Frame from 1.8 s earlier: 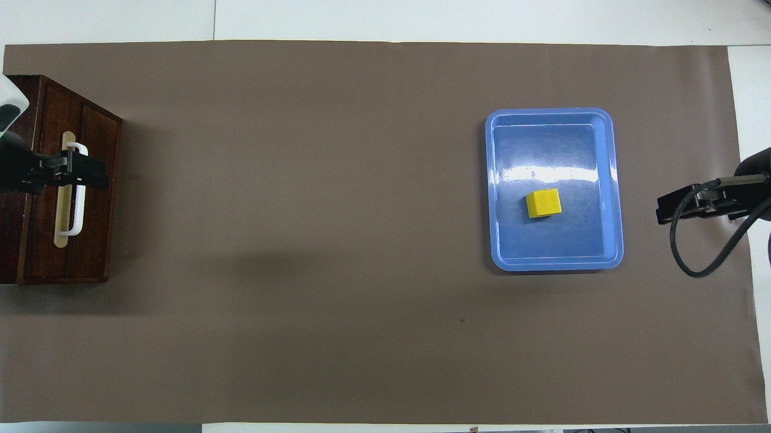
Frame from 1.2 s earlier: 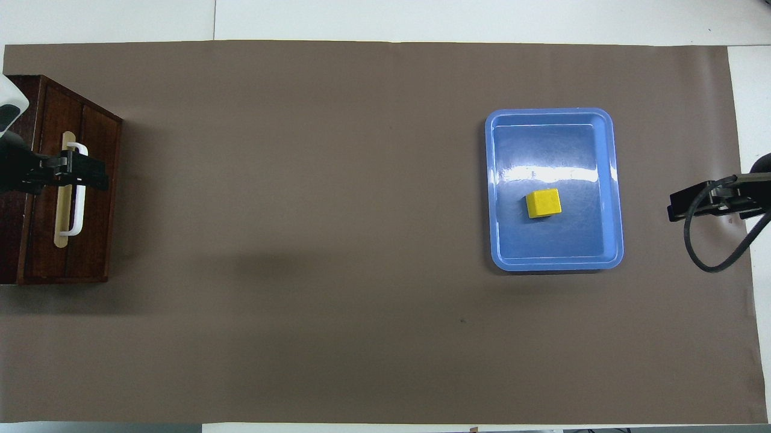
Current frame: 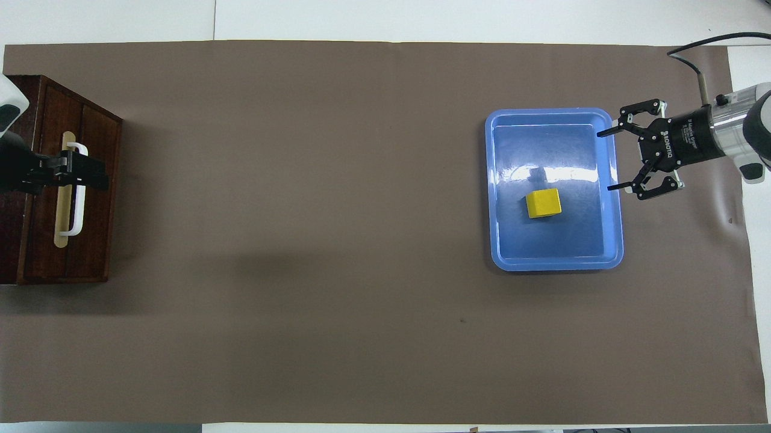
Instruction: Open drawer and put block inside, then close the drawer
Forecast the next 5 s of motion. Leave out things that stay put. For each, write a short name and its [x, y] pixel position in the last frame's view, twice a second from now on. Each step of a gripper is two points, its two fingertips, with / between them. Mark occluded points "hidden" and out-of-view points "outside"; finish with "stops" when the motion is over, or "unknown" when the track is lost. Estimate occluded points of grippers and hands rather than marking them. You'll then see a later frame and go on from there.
yellow block: [543, 203] [543, 203] [543, 203] [543, 203] [543, 203] [543, 203] [543, 207] [542, 205] [523, 185] [460, 172] [378, 178]
robot's right gripper: [607, 186]/[597, 138] [581, 217]/[567, 175] [571, 227]/[558, 185] [563, 228]/[554, 187] [558, 231]/[549, 190] [550, 231]/[542, 191] [547, 229]/[541, 194] [544, 222]/[540, 198] [538, 193]/[534, 167] [460, 183]/[456, 155] [367, 198]/[366, 170]

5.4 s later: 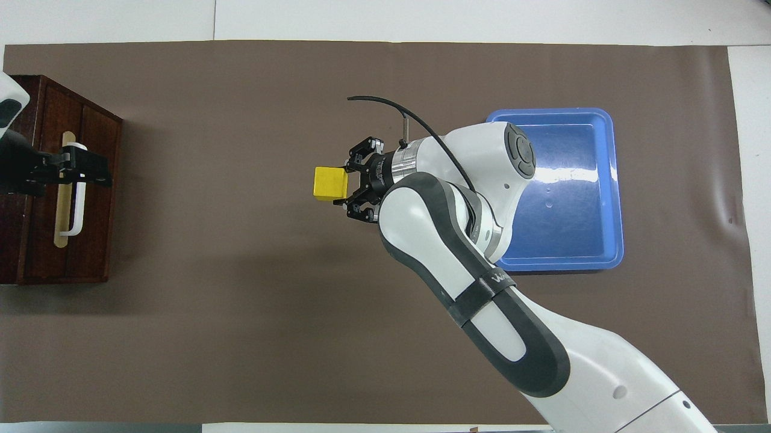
wooden drawer with white handle: [19, 183] [19, 183] [19, 183] [19, 183] [19, 183] [22, 183] [73, 183] [92, 183] stops
robot's left gripper: [103, 179]/[39, 189] [130, 157]/[81, 198] [145, 163]/[97, 200] [141, 170]/[81, 170] [110, 174]/[51, 162] [132, 182]/[78, 168] [196, 177]/[145, 168] [215, 177]/[164, 171] [199, 163]/[142, 165] [235, 137]/[201, 178] [290, 143]/[285, 194]

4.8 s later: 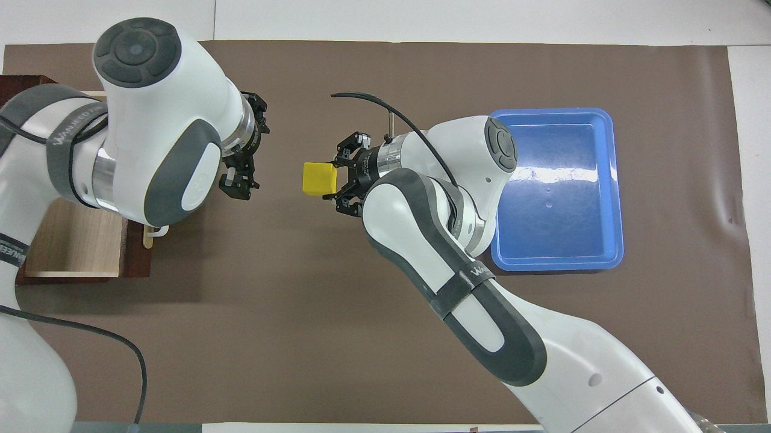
yellow block: [319, 178] [319, 178] [319, 178] [319, 179] [316, 178] [236, 159] [90, 140] [95, 170] [102, 190] stops
robot's left gripper: [263, 132]/[254, 183] [315, 160]/[309, 207] [315, 166]/[314, 196] [315, 167]/[314, 195] [309, 163]/[309, 191] [231, 145]/[230, 176] [77, 127]/[74, 160] [92, 155]/[88, 185] [101, 177]/[97, 205] [103, 179]/[100, 206] [76, 136]/[69, 190]
robot's right gripper: [326, 195]/[327, 168] [326, 195]/[327, 168] [326, 196]/[326, 169] [326, 197]/[326, 169] [328, 198]/[328, 165] [338, 195]/[339, 150] [415, 184]/[409, 135] [546, 198]/[520, 149] [683, 206]/[634, 178] [736, 209]/[672, 200] [729, 207]/[664, 206]

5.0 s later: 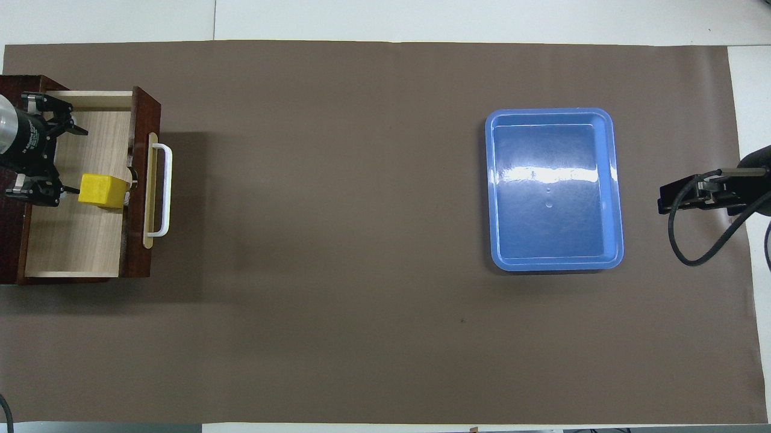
yellow block: [104, 191] [104, 191] [91, 191] [67, 190] hidden hidden hidden hidden hidden hidden hidden
wooden drawer with white handle: [93, 183] [92, 183] [81, 183] [45, 183] [19, 183] stops
robot's left gripper: [77, 134]/[70, 188] [160, 148]/[152, 197] [141, 151]/[133, 200] [81, 147]/[76, 197] [47, 146]/[44, 196] [54, 135]/[30, 186] [73, 175]/[16, 207] [107, 196]/[45, 209] [88, 193]/[21, 201] [86, 185]/[20, 192] [87, 184]/[20, 190]

